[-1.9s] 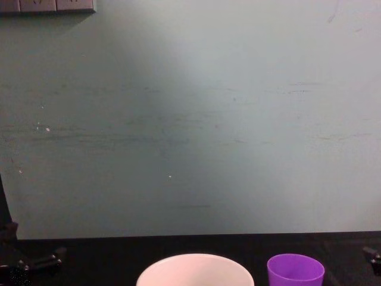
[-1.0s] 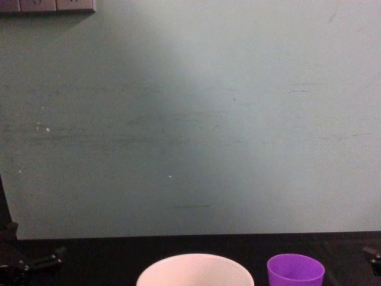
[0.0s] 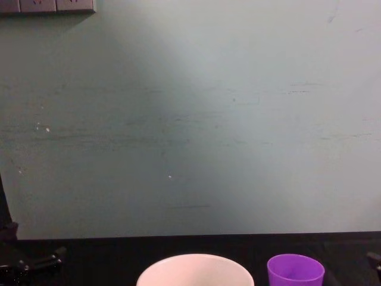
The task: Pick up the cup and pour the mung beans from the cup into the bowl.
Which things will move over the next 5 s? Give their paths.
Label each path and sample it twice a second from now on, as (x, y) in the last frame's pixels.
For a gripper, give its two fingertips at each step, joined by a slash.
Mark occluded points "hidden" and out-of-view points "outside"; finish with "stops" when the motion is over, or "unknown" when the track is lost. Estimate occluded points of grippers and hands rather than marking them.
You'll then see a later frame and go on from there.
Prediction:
purple plastic cup: (295, 281) (295, 281) (295, 281) (295, 281) (294, 281) (295, 281) (295, 281) (295, 281) (295, 281) (297, 269) (316, 189)
robot's right gripper: (371, 260)/outside outside outside outside/(331, 282) outside/(317, 277) outside/(312, 272) outside/(305, 269) outside/(303, 269) outside/(299, 271) (271, 273)/(300, 258) (291, 186)/(321, 174)

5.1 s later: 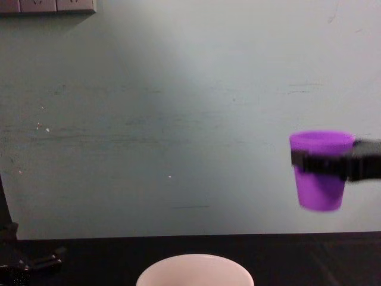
purple plastic cup: (321, 170) (329, 125) stops
robot's right gripper: (295, 159)/(326, 148) (304, 109)/(336, 101) (303, 112)/(335, 104) stops

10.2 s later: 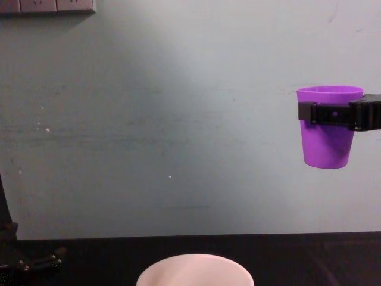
purple plastic cup: (328, 126) (328, 126) (328, 126) (320, 119) (300, 132) (276, 153) (257, 172) (246, 193) (243, 210) (243, 217) (241, 220)
mung beans: hidden hidden hidden hidden hidden hidden hidden hidden hidden (247, 227) (241, 237)
robot's right gripper: (303, 113)/(335, 104) (303, 113)/(335, 104) (303, 113)/(335, 104) (299, 110)/(331, 101) (272, 116)/(303, 108) (258, 160)/(285, 137) (242, 187)/(259, 148) (239, 214)/(243, 169) (243, 229)/(240, 184) (245, 233)/(237, 190) (241, 238)/(229, 196)

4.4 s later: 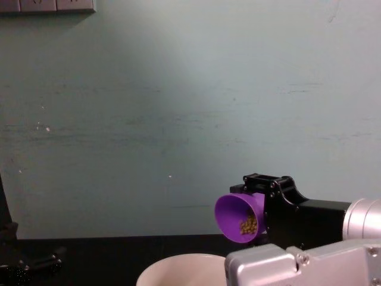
purple plastic cup: (243, 216) (241, 220) (240, 223) (241, 216) (244, 204) (248, 191) (279, 165) (300, 161) (303, 167) (307, 172) (310, 195)
mung beans: (249, 225) (242, 235) (235, 245) hidden hidden hidden hidden hidden hidden hidden hidden
robot's right gripper: (245, 233)/(237, 189) (242, 237)/(230, 195) (240, 242)/(226, 201) (240, 243)/(223, 204) (242, 224)/(222, 190) (244, 210)/(224, 178) (263, 174)/(281, 135) (281, 159)/(309, 140) (281, 163)/(308, 145) (282, 158)/(309, 142) (291, 185)/(318, 172)

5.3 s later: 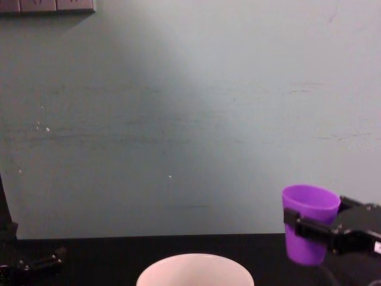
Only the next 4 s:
purple plastic cup: (309, 224) (302, 253) (298, 264) (295, 275) (297, 279) stops
robot's right gripper: (286, 217)/(313, 202) (279, 247)/(305, 230) (275, 274)/(301, 256) (273, 277)/(299, 258) (270, 281)/(304, 255) (274, 253)/(312, 225) (346, 214)/outside (375, 222)/outside (375, 222)/outside

